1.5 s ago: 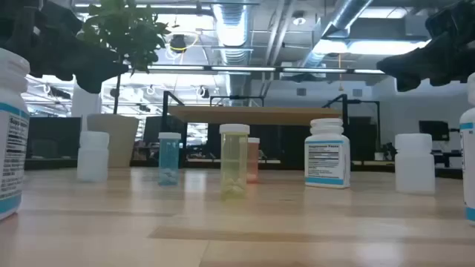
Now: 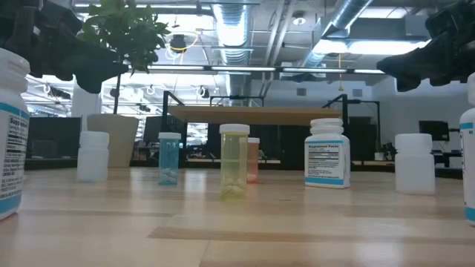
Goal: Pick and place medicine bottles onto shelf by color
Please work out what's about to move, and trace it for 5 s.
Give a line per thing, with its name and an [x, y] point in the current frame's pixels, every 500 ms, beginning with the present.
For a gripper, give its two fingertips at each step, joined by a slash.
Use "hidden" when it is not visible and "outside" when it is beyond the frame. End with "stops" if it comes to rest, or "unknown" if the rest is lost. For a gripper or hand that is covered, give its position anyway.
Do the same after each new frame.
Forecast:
robot's left gripper: [127, 69]/[118, 58] [127, 69]/[118, 59] [127, 68]/[118, 58] [127, 70]/[119, 57] [127, 70]/[117, 56] [131, 55]/[125, 44] [131, 54]/[125, 43] [131, 57]/[126, 46] [131, 59]/[127, 48] [131, 65]/[127, 55] [131, 68]/[127, 59]
robot's right gripper: [384, 67]/[377, 71] [384, 67]/[377, 71] [384, 67]/[377, 71] [383, 67]/[377, 70] [379, 57]/[374, 60] outside outside [406, 13]/[378, 47] [408, 92]/[382, 113] [435, 111]/[400, 131] [429, 159]/[397, 165]

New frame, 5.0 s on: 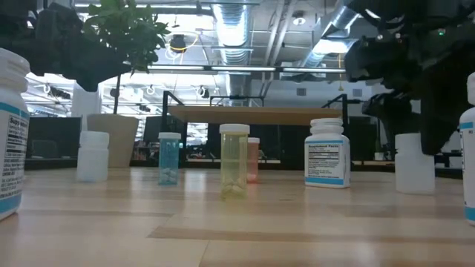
small white bottle: [415, 164] [412, 151] [408, 139] [312, 62] [298, 76] [291, 94] [289, 103] stops
robot's right gripper: [429, 159]/[397, 165] [421, 152]/[398, 158] [411, 118]/[396, 123] [305, 50]/[301, 49] [294, 73]/[296, 72] [289, 89]/[291, 90] [287, 97]/[289, 99] [288, 98]/[291, 100] [285, 95]/[289, 98] [291, 60]/[293, 67] outside/[335, 13]

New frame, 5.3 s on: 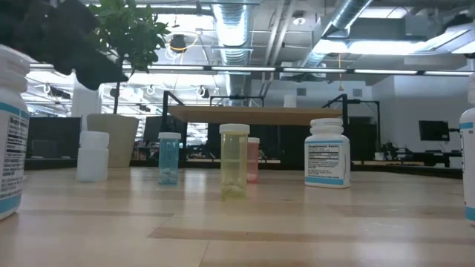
small white bottle: [93, 156] [96, 156] [100, 156] [104, 156] [122, 133] [168, 75] [213, 45] [265, 68] [290, 89] [290, 96] [289, 99]
robot's left gripper: [125, 87]/[116, 78] [94, 125]/[73, 118] [107, 149]/[89, 148] [116, 144]/[98, 142] [113, 143]/[101, 140] [146, 90]/[139, 85] [229, 36]/[230, 32] [279, 67]/[281, 64] [293, 86]/[296, 84] [288, 90]/[291, 87] [288, 93]/[291, 91]
robot's right gripper: outside outside/[368, 7] outside/[368, 8] outside/[370, 9] stops

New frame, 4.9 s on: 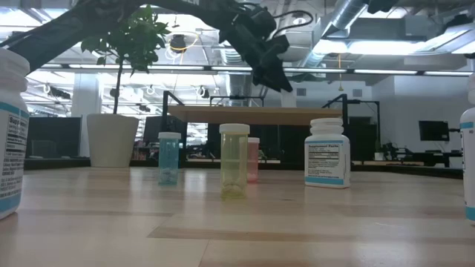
robot's left gripper: [289, 93]/[291, 91] [288, 93]/[292, 90] [286, 85]/[291, 83] [269, 93]/[272, 92] [277, 95]/[280, 95] [283, 92]/[285, 91] [277, 101]/[279, 102] [280, 104]/[282, 105] [264, 104]/[266, 104] [229, 61]/[228, 57] [196, 30]/[193, 24]
robot's right gripper: outside/[372, 10] outside/[372, 10] outside/[372, 11] outside/[373, 11] outside/[373, 11] outside/[373, 11] outside/[373, 11] outside/[373, 11] outside/[379, 15] outside/[396, 5] outside

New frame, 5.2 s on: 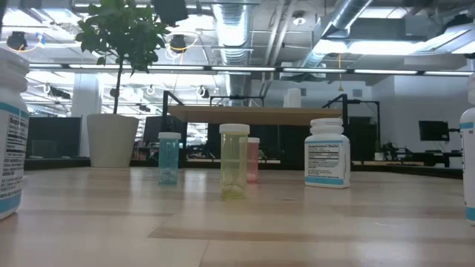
robot's left gripper: [167, 25]/[163, 15] [113, 50]/[112, 40] [26, 20]/outside [24, 26]/outside outside outside outside outside outside outside outside
robot's right gripper: outside/[407, 6] outside/[415, 22] outside/[418, 10] outside/[421, 16] stops

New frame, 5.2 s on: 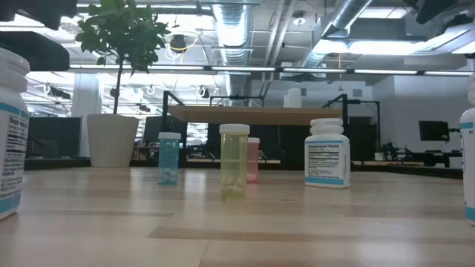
small white bottle: hidden [15, 46] [162, 51] [224, 62] [255, 76] [256, 85] [240, 92] [236, 93] stops
robot's left gripper: outside [4, 50]/outside [190, 46]/[190, 40] [243, 74]/[247, 72] [264, 81]/[269, 79] [246, 86]/[252, 84] [233, 89]/[237, 88] [231, 90]/[239, 89] [234, 82]/[243, 80] [213, 71]/[219, 70] [215, 91]/[216, 91]
robot's right gripper: outside/[423, 19] outside/[423, 19] outside/[425, 22] [462, 9]/[429, 29] [462, 10]/[430, 30] [462, 10]/[430, 30] [473, 4]/[436, 26] outside/[439, 25] stops

